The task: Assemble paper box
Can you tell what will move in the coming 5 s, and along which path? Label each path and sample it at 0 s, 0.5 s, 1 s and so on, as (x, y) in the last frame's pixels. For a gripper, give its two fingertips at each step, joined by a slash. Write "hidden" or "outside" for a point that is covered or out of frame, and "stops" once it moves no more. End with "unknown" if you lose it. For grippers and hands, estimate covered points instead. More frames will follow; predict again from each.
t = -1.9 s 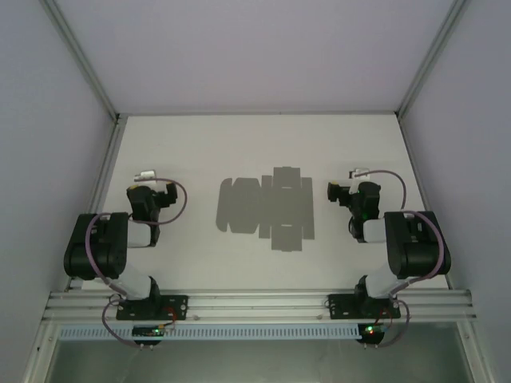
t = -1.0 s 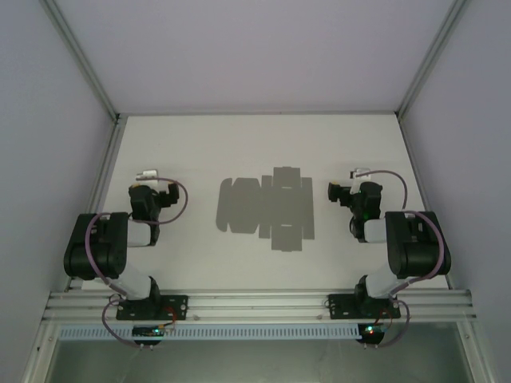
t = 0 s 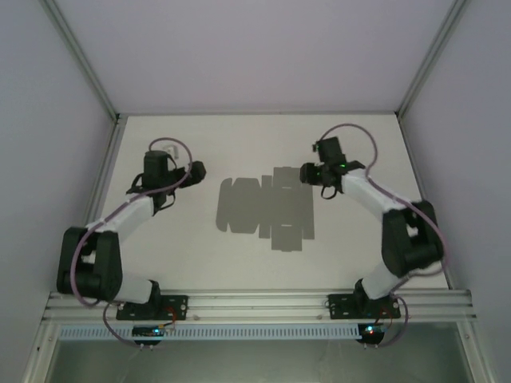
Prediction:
grey cardboard box blank: (267, 207) (267, 207) (267, 207) (266, 203) (265, 198) (264, 189) (258, 159) (254, 141) (254, 149) (255, 166) (255, 183)
robot's left gripper: (176, 172)/(200, 165) (211, 186)/(231, 180) (218, 194)/(237, 187) (223, 180)/(233, 172) (241, 171)/(248, 169) (239, 174)/(240, 173) (216, 137)/(216, 137) (216, 134)/(216, 134) (214, 136)/(214, 136) (213, 139)/(213, 139) (195, 162)/(211, 154)
robot's right gripper: (305, 172)/(316, 173) (303, 192)/(306, 193) (302, 192)/(304, 192) (304, 190)/(307, 190) (299, 189)/(301, 189) (294, 188)/(304, 189) (307, 151)/(321, 155) (295, 148)/(298, 149) (297, 150)/(299, 151) (298, 155)/(298, 155) (290, 162)/(290, 162)

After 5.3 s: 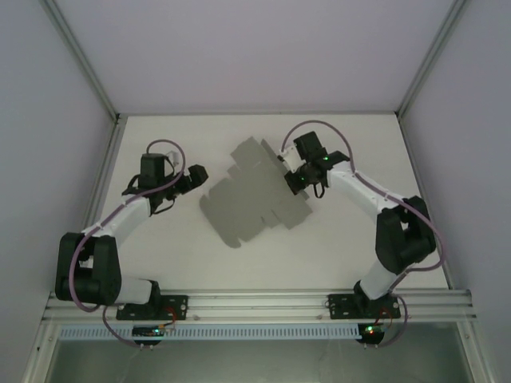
grey cardboard box blank: (255, 193) (257, 203) (257, 208) (254, 205) (253, 199) (255, 198) (256, 195) (256, 193) (255, 191) stops
robot's left gripper: (184, 182)/(205, 172) (201, 157)/(221, 151) (220, 146)/(237, 142) (232, 153)/(247, 148) (243, 151)/(254, 145) (246, 150)/(255, 143) (220, 155)/(236, 150) (187, 186)/(209, 179) (202, 182)/(221, 179) (191, 180)/(210, 175) (204, 179)/(219, 176)
robot's right gripper: (289, 179)/(290, 179) (280, 167)/(280, 167) (276, 171)/(276, 171) (273, 164)/(273, 163) (275, 157)/(275, 156) (276, 159)/(276, 158) (280, 161)/(280, 161) (281, 159)/(281, 159) stops

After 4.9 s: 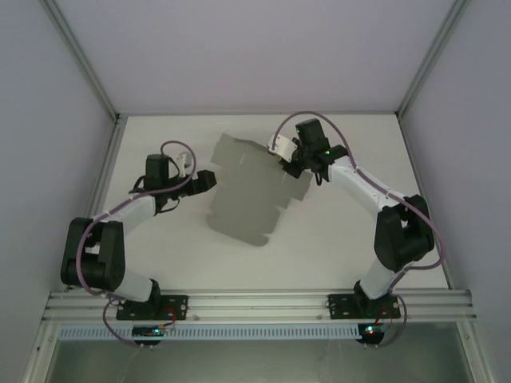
grey cardboard box blank: (255, 188) (246, 197) (245, 196) (244, 192) (245, 192) (250, 192) (252, 191) (248, 199) (251, 205) (255, 208) (255, 209)
robot's left gripper: (201, 180)/(217, 176) (220, 176)/(232, 175) (215, 176)/(229, 174) (186, 175)/(204, 171) (216, 181)/(223, 182) (227, 182)/(230, 182) (232, 179)/(233, 179) (229, 178)/(229, 178) (225, 187)/(228, 185) (206, 175)/(212, 172) (231, 174)/(231, 174)
robot's right gripper: (280, 157)/(280, 157) (269, 164)/(269, 163) (270, 164)/(270, 164) (270, 161)/(270, 161) (270, 161)/(270, 160) (273, 160)/(273, 160) (274, 161)/(274, 161) (264, 176)/(264, 175) stops

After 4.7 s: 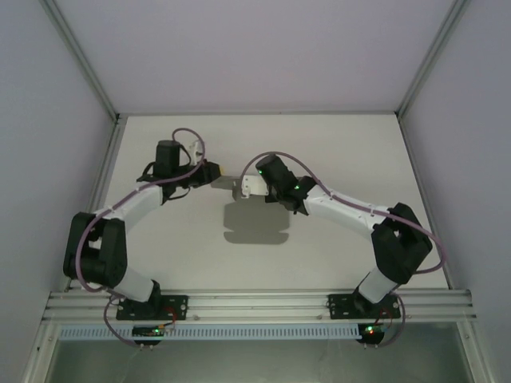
grey cardboard box blank: (255, 208) (254, 209) (246, 200) (231, 191) (240, 202) (251, 197) (254, 194) (258, 193) (263, 194) stops
robot's left gripper: (222, 169)/(223, 169) (233, 172)/(233, 172) (237, 156)/(237, 156) (243, 146)/(243, 146) (224, 156)/(239, 147) (186, 148)/(210, 149) (206, 169)/(220, 176) (223, 176)/(223, 176) (237, 181)/(237, 181) (236, 187)/(241, 190) (207, 174)/(232, 184)
robot's right gripper: (267, 177)/(267, 176) (265, 176)/(265, 176) (266, 170)/(266, 169) (259, 177)/(259, 177) (261, 167)/(261, 167) (260, 162)/(260, 162) (260, 157)/(260, 157) (264, 157)/(264, 156) (267, 159)/(267, 158) (270, 164)/(270, 164) (271, 167)/(271, 167)

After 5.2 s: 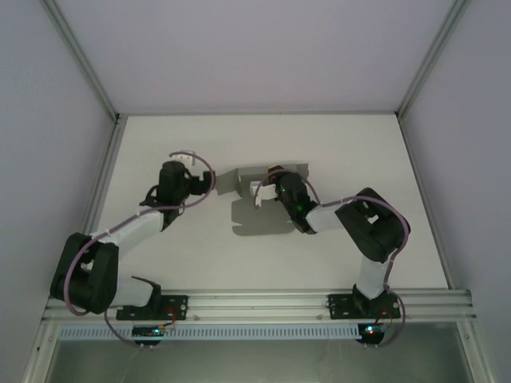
grey cardboard box blank: (264, 197) (265, 196) (265, 196) (263, 196) (261, 196) (258, 196) (256, 196) stops
robot's left gripper: (182, 168)/(209, 169) (205, 168)/(226, 173) (227, 183)/(242, 190) (235, 180)/(247, 187) (239, 173)/(243, 175) (234, 172)/(236, 172) (233, 172)/(234, 172) (221, 177)/(236, 178) (226, 179)/(239, 180) (226, 180)/(240, 182) (200, 175)/(225, 178)

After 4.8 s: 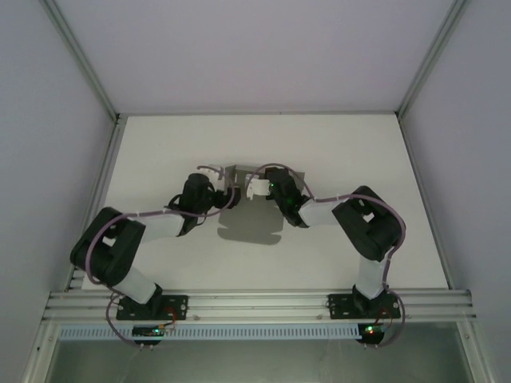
grey cardboard box blank: (255, 202) (255, 195) (255, 192) (255, 193) (255, 194) (256, 189) (251, 189) (248, 188) (248, 186) stops
robot's left gripper: (215, 181)/(237, 185) (178, 175)/(203, 172) (208, 177)/(224, 180) (223, 174)/(236, 180) (231, 172)/(237, 175) (237, 165)/(237, 165) (228, 168)/(228, 168) (235, 172)/(235, 172) (237, 173)/(238, 173) stops
robot's right gripper: (267, 169)/(267, 169) (264, 163)/(264, 163) (261, 162)/(261, 162) (262, 163)/(262, 163) (262, 167)/(262, 166) (263, 163)/(263, 163) (273, 164)/(290, 141) (272, 179)/(287, 165) (270, 174)/(273, 172) stops

